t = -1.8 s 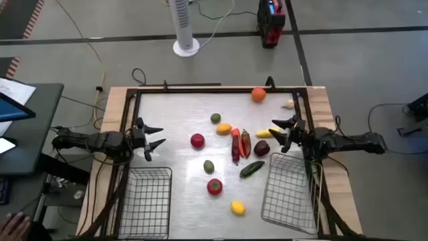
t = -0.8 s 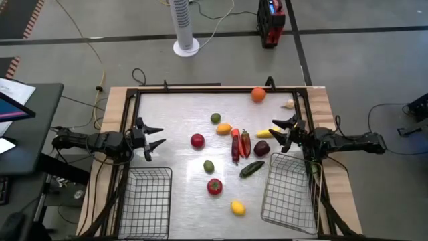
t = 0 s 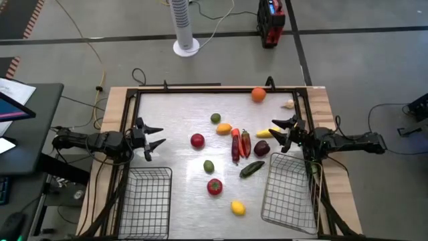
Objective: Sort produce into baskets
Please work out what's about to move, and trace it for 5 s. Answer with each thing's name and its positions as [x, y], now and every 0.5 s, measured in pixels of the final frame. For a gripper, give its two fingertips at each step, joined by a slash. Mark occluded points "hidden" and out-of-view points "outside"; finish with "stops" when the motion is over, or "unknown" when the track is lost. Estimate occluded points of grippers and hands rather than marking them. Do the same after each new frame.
robot's left gripper: [163, 130]/[166, 139] [163, 130]/[166, 139] [163, 130]/[166, 139] [164, 131]/[166, 139] [162, 127]/[165, 133] [161, 125]/[164, 130] [162, 115]/[165, 119] [180, 112]/[184, 118] [209, 109]/[212, 117] [217, 110]/[221, 118] [214, 106]/[220, 115]
robot's right gripper: [269, 130]/[272, 121] [268, 130]/[272, 121] [269, 130]/[272, 121] [268, 130]/[272, 121] [269, 130]/[272, 121] [269, 130]/[271, 122] [269, 130]/[271, 121] [267, 126]/[269, 118] [261, 131]/[263, 123] [257, 136]/[259, 127] [256, 138]/[259, 129]

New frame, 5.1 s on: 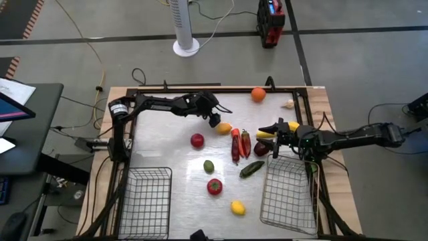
green lime: [215, 118] [215, 118] [215, 117] [211, 118] [192, 146] [164, 174] [149, 189] [153, 194] stops
robot's left gripper: [214, 107]/[220, 116] [213, 113]/[218, 122] [214, 114]/[217, 121] [215, 108]/[218, 115] [192, 147]/[192, 155] [157, 183]/[159, 192] [146, 182]/[153, 195] [159, 163]/[166, 177] [182, 126]/[187, 141] [207, 117]/[214, 130] [223, 119]/[227, 132]

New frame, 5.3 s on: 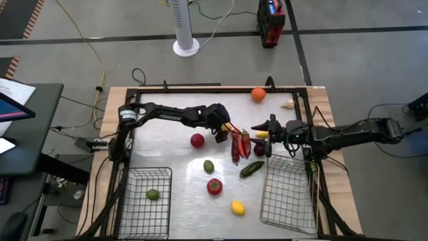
yellow-orange mango: [224, 129] [224, 129] [218, 132] [201, 148] [174, 171] [158, 178] [150, 185] [142, 193] stops
robot's left gripper: [224, 119]/[228, 131] [222, 123]/[224, 132] [223, 121]/[224, 130] [204, 149]/[203, 159] [173, 167]/[175, 179] [153, 172]/[157, 183] [134, 181]/[142, 190] [136, 174]/[146, 187] [150, 156]/[158, 170] [182, 137]/[188, 151] [195, 131]/[200, 145]

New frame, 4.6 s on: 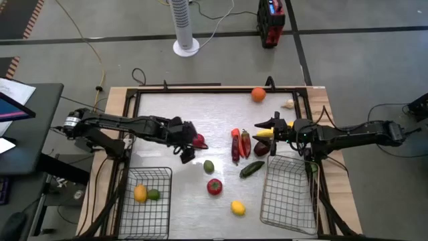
red apple: [197, 141] [197, 141] [197, 141] [197, 141] [197, 141] [198, 141] [200, 143] [199, 142] [198, 142] [196, 140] [189, 145]
robot's left gripper: [190, 135]/[196, 149] [195, 132]/[199, 146] [191, 133]/[197, 146] [186, 134]/[191, 147] [188, 137]/[192, 150] [193, 135]/[198, 148] [199, 134]/[203, 148] [200, 132]/[204, 146] [198, 135]/[202, 148] stops
robot's right gripper: [252, 136]/[254, 125] [252, 136]/[254, 125] [235, 136]/[237, 125] [213, 142]/[214, 131] [209, 145]/[209, 135] [206, 146]/[206, 136] [206, 147]/[206, 137] [206, 148]/[206, 138] [208, 147]/[208, 137] [211, 142]/[211, 131] [218, 141]/[218, 130]

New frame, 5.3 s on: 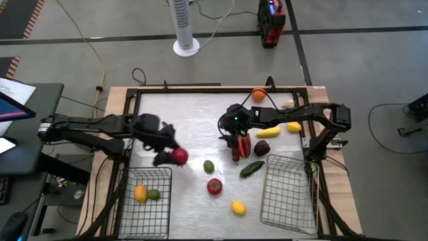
red apple: [179, 156] [153, 181] [156, 198] [160, 215] stops
green avocado: [209, 167] [209, 167] [209, 167] [209, 167] [209, 167] [209, 167] [209, 167] [209, 167] [208, 165] [195, 162] [160, 179]
robot's left gripper: [183, 152]/[181, 163] [154, 178]/[158, 189] [145, 191]/[154, 203] [152, 194]/[158, 208] [188, 154]/[192, 171] [207, 149]/[204, 166] [213, 157]/[208, 172] [213, 159]/[209, 170] [212, 160]/[209, 168] [200, 158]/[199, 167] [155, 175]/[158, 183]
robot's right gripper: [218, 138]/[219, 127] [219, 136]/[220, 126] [215, 135]/[216, 124] [216, 135]/[217, 124] [229, 131]/[231, 120] [240, 131]/[243, 120] stops

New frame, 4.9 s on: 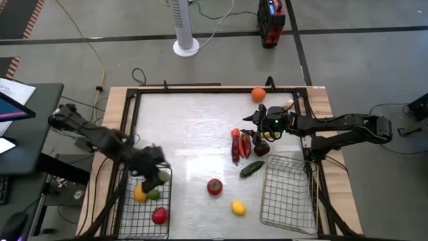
green avocado: [163, 176] [154, 187] [165, 185] stops
red tomato: [215, 187] [215, 187] [215, 187] [215, 187] [215, 187] hidden hidden [180, 146] [193, 142] [219, 139] [220, 138]
robot's left gripper: [162, 174]/[164, 182] [148, 180]/[154, 191] [163, 186]/[167, 200] [194, 159]/[197, 173] [215, 171]/[213, 186] [218, 174]/[215, 189] [209, 143]/[208, 157] [177, 132]/[181, 146] [167, 137]/[173, 148] [179, 142]/[184, 154] [184, 138]/[189, 150]
robot's right gripper: [240, 130]/[243, 119] [240, 129]/[242, 119] [240, 132]/[242, 122] [238, 156]/[238, 144] [236, 152]/[235, 140] [239, 142]/[240, 131] [238, 142]/[239, 130] [237, 142]/[238, 130] [219, 146]/[219, 134] [211, 150]/[210, 139] [213, 145]/[213, 134]

